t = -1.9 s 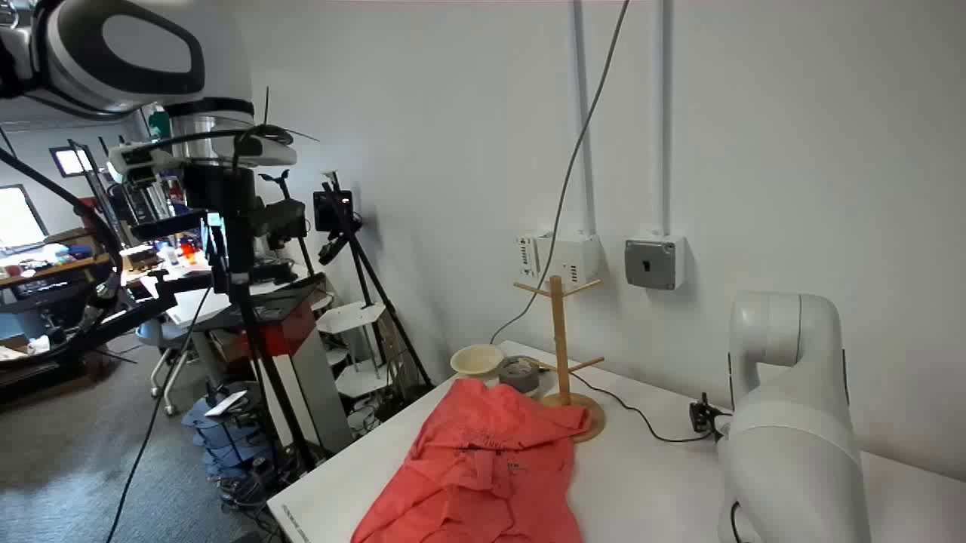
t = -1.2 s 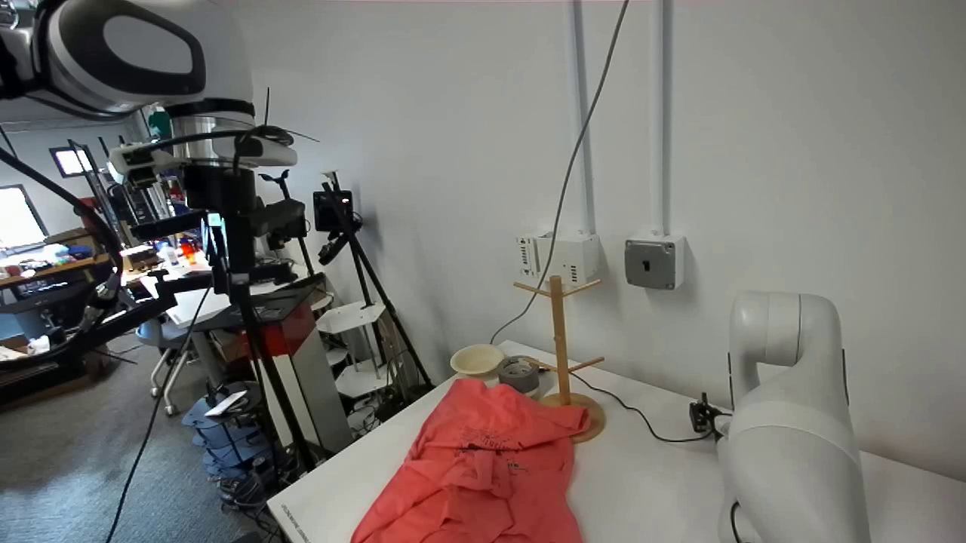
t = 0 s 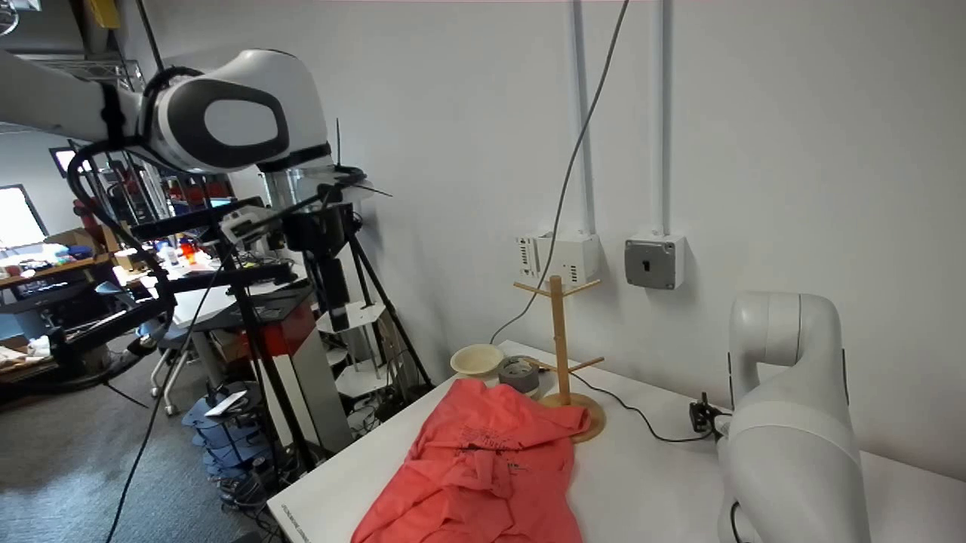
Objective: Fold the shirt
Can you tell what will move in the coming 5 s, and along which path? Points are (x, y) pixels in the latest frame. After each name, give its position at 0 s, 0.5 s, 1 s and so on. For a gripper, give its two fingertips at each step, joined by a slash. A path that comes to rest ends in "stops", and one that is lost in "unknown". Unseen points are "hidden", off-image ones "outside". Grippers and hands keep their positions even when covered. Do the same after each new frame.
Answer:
gripper: (343, 328)/(330, 310) (385, 321)/(374, 305) (387, 325)/(376, 309) (431, 352)/(421, 329) (486, 377)/(475, 348) (493, 369)/(481, 341) (505, 383)/(495, 354) (526, 414)/(518, 380) (550, 419)/(541, 385) (549, 421)/(542, 387) (555, 441)/(546, 406)

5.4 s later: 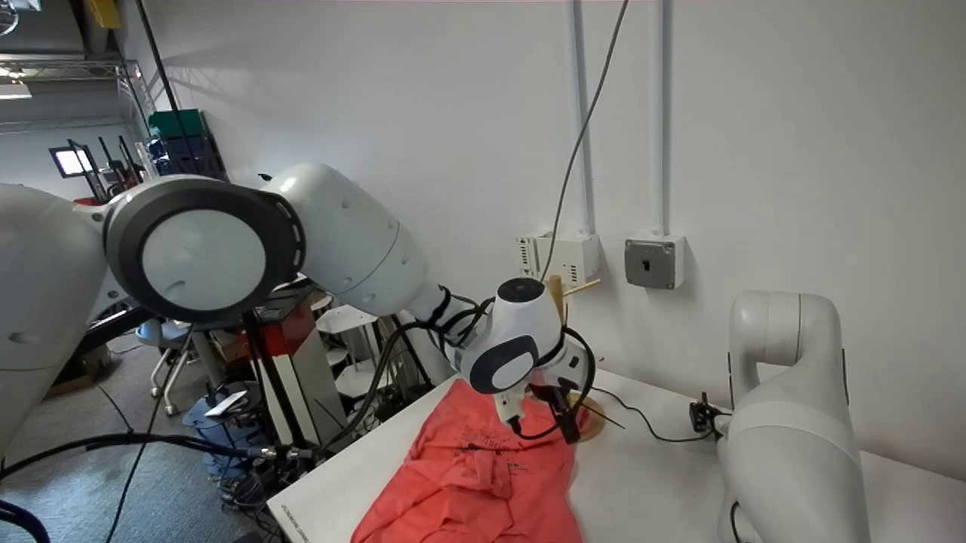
gripper: (572, 442)/(556, 406) (587, 434)/(565, 400) (590, 439)/(567, 406) (597, 438)/(574, 409) (594, 429)/(584, 416) (589, 425)/(587, 422) (590, 432)/(573, 412) (588, 430)/(576, 416) (584, 422)/(583, 421) (573, 402)/(572, 401) (551, 419)/(551, 418)

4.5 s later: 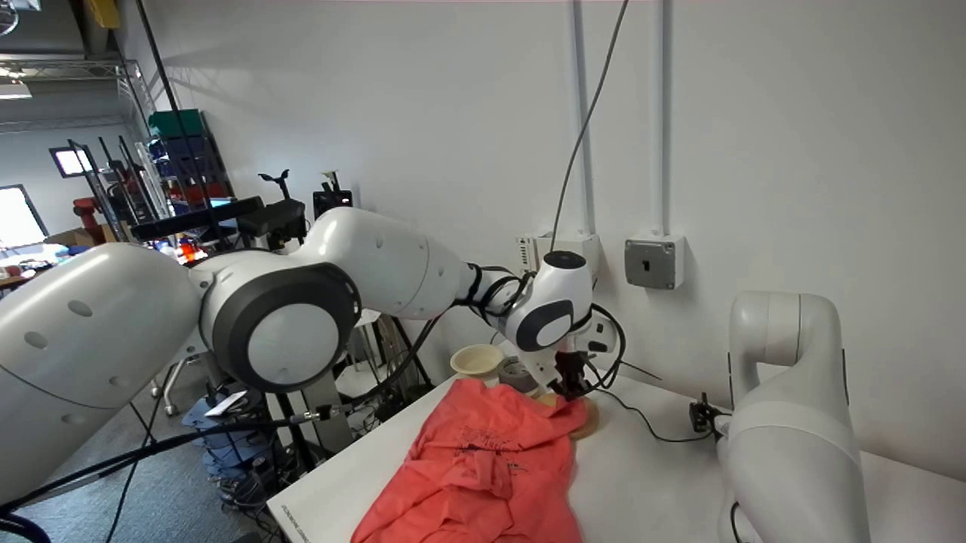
gripper: (572, 401)/(571, 400) (550, 421)/(549, 420) (542, 443)/(541, 442) (551, 463)/(551, 462) (534, 475)/(534, 474) (517, 481)/(517, 479) (522, 495)/(521, 478) (528, 489)/(522, 456) (529, 454)/(515, 424) (525, 416)/(500, 394) (524, 412)/(497, 391)

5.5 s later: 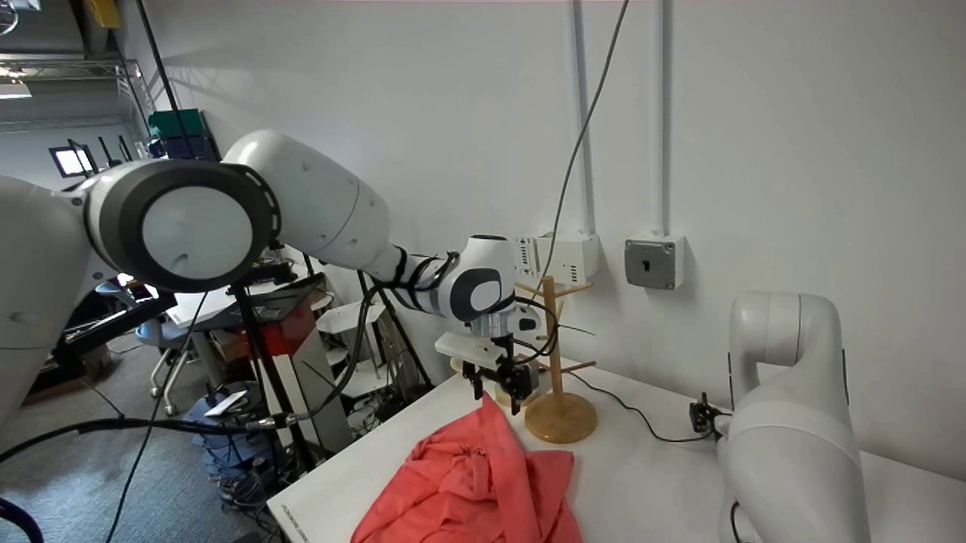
gripper: (516, 413)/(482, 400) (514, 391)/(476, 387) (513, 389)/(475, 387) (496, 401)/(459, 399) (498, 399)/(461, 402) (512, 393)/(476, 396) (509, 389)/(472, 392) (490, 385)/(452, 388) (476, 386)/(438, 388) (463, 398)/(425, 398) (483, 402)/(446, 405)

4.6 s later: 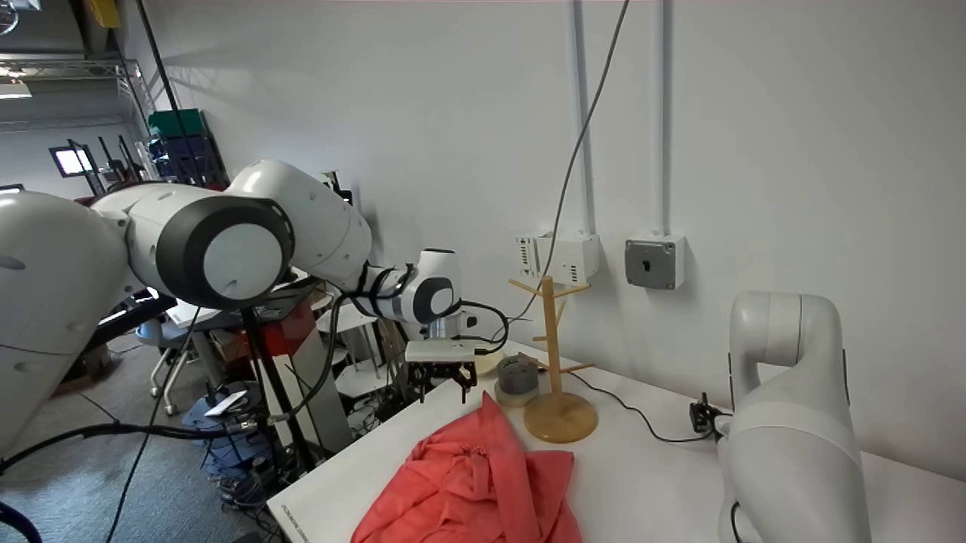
red shirt: (477, 486) (477, 486) (477, 486) (477, 486) (477, 486) (477, 486) (474, 486) (471, 488) (466, 492) stops
gripper: (464, 402)/(426, 401) (488, 400)/(452, 404) (498, 399)/(464, 405) (504, 405)/(474, 410) (498, 407)/(486, 409) (490, 407)/(489, 407) (459, 408)/(458, 408) (413, 417)/(412, 417) (363, 452)/(362, 452) (336, 473)/(325, 469) (343, 477)/(304, 463)

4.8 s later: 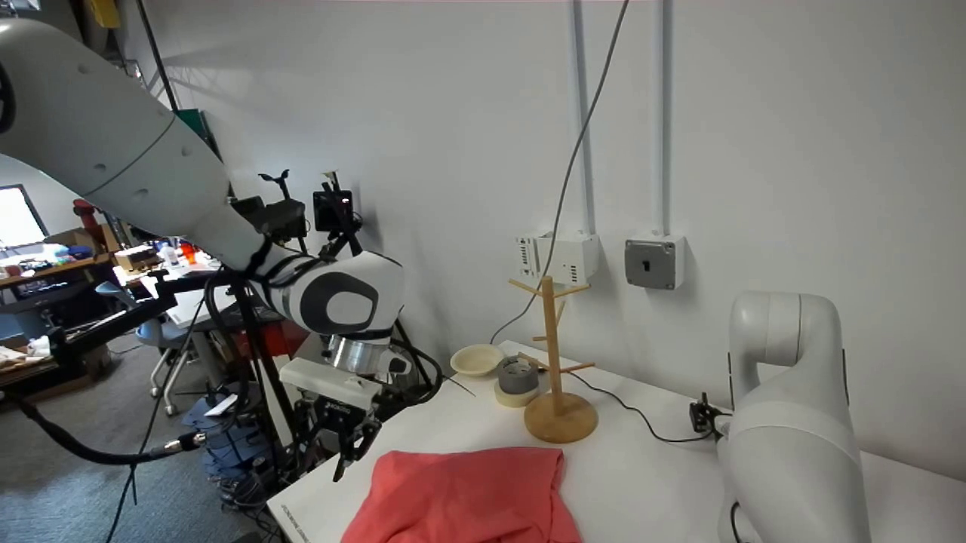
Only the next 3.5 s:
gripper: (338, 478)/(309, 467) (354, 473)/(305, 456) (377, 464)/(331, 452) (401, 459)/(357, 452) (426, 446)/(387, 445) (430, 439)/(393, 439) stops

